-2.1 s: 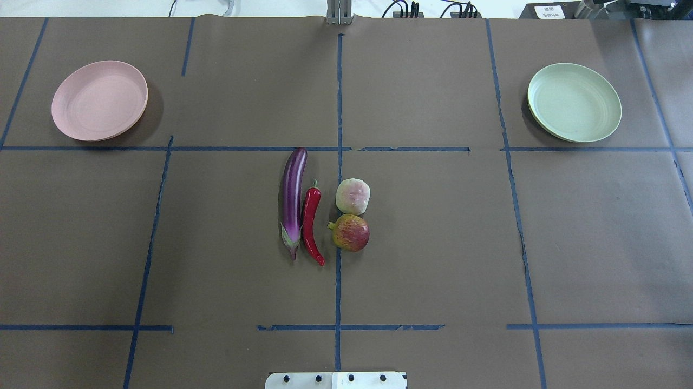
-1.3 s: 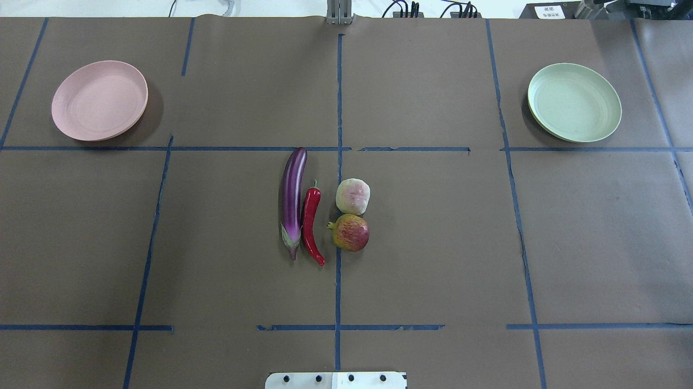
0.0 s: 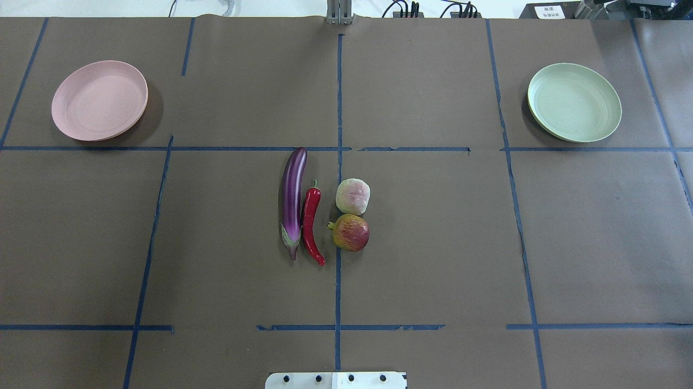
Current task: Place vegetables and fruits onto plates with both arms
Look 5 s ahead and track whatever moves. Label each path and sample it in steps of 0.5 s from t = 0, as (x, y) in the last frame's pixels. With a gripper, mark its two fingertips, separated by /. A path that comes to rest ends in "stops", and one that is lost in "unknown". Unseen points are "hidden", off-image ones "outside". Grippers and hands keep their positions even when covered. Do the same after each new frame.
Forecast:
pale peach: (353, 196) (353, 196) (353, 196) (353, 196) (353, 196) (353, 196) (353, 196) (353, 196) (377, 183) (432, 154) (487, 125)
robot's right gripper: outside outside (674, 169)/outside (553, 159)/(599, 159) (422, 177)/(467, 183) (354, 175)/(396, 185) (336, 175)/(373, 189) (338, 184)/(374, 197) (338, 193)/(373, 206) (349, 188)/(377, 198) (444, 130)/(474, 138)

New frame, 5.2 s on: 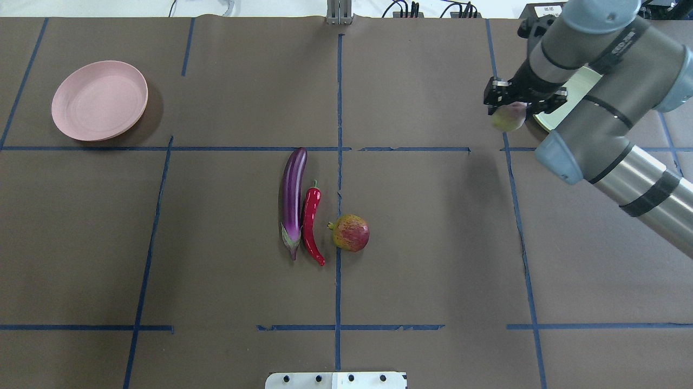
pale peach: (508, 115) (585, 105) (600, 111) (600, 113) (600, 113) (600, 113) hidden (600, 113) stops
purple eggplant: (292, 202) (292, 202) (292, 202) (292, 202) (292, 202) (292, 202) (291, 201) (275, 172) (212, 123) (141, 93) (96, 84)
robot's left gripper: outside outside (23, 143)/(64, 147) (170, 167)/(212, 169) (238, 169)/(277, 169) (270, 174)/(306, 172) (277, 182)/(303, 181) (275, 161)/(290, 160) (204, 102)/(218, 100) (125, 73)/(140, 71) (77, 62)/(93, 62)
robot's right gripper: (491, 113)/(521, 118) (572, 105)/(603, 104) (588, 112)/(620, 111) (597, 92)/(636, 89) (554, 82)/(592, 87) (481, 126)/(519, 137) (438, 163)/(477, 176) (396, 197)/(435, 215) (360, 215)/(399, 237) (344, 225)/(382, 247) (335, 226)/(372, 248)

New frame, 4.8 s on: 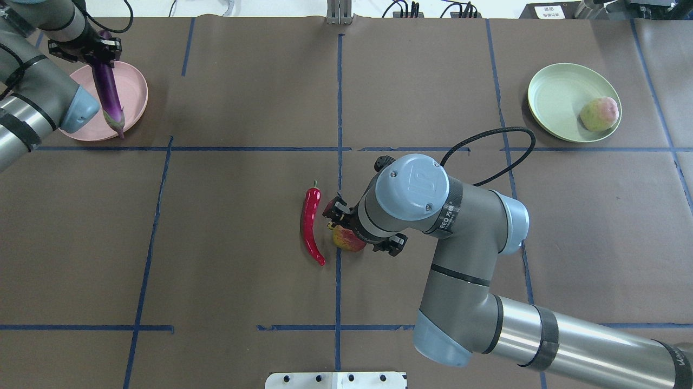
purple eggplant: (106, 83) (88, 85) stops
red-green pomegranate: (350, 232) (350, 232) (350, 232) (350, 231) (379, 197) (444, 147) (528, 102) (559, 94) (567, 95) stops
red chili pepper: (312, 225) (312, 225) (312, 225) (312, 225) (312, 225) (312, 225) (312, 225) (312, 225) (312, 225) (312, 225) (310, 204)
robot's left gripper: (95, 65)/(110, 65) (65, 59)/(93, 61) (57, 54)/(100, 57) (62, 48)/(105, 51) (106, 57)/(145, 54) (195, 113)/(232, 107) (272, 170)/(310, 167) (302, 193)/(341, 193) (296, 196)/(335, 197) (298, 207)/(330, 208) (304, 190)/(315, 190)
robot's right gripper: (336, 225)/(374, 246) (334, 228)/(372, 249) (329, 222)/(365, 242) (333, 222)/(367, 241) (353, 193)/(383, 211) (429, 131)/(462, 145) (516, 91)/(550, 98) (545, 90)/(579, 96) (554, 92)/(588, 96) (552, 91)/(591, 95) (542, 87)/(582, 91)

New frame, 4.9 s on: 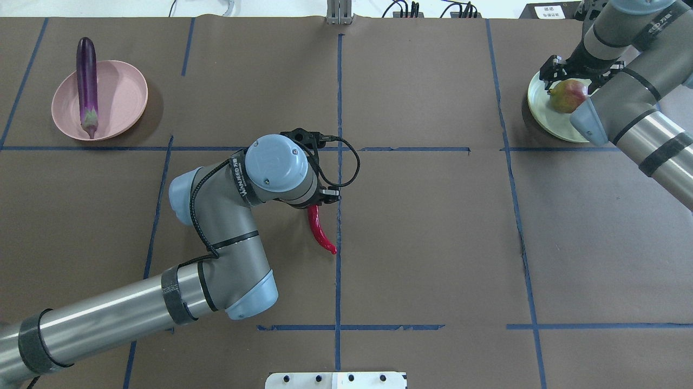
red chili pepper: (318, 217) (258, 145) (137, 76) (107, 83) (105, 100) stops
robot's left gripper: (307, 200)/(318, 200) (247, 126)/(258, 124) (130, 62)/(142, 61) (99, 69)/(112, 69) (90, 74)/(126, 73) (32, 69)/(70, 69) outside outside outside outside outside
robot's right gripper: (546, 88)/(585, 91) (534, 93)/(572, 100) (540, 110)/(579, 118) (546, 124)/(585, 131) (554, 133)/(593, 139) (615, 140)/(657, 146) outside outside outside outside outside

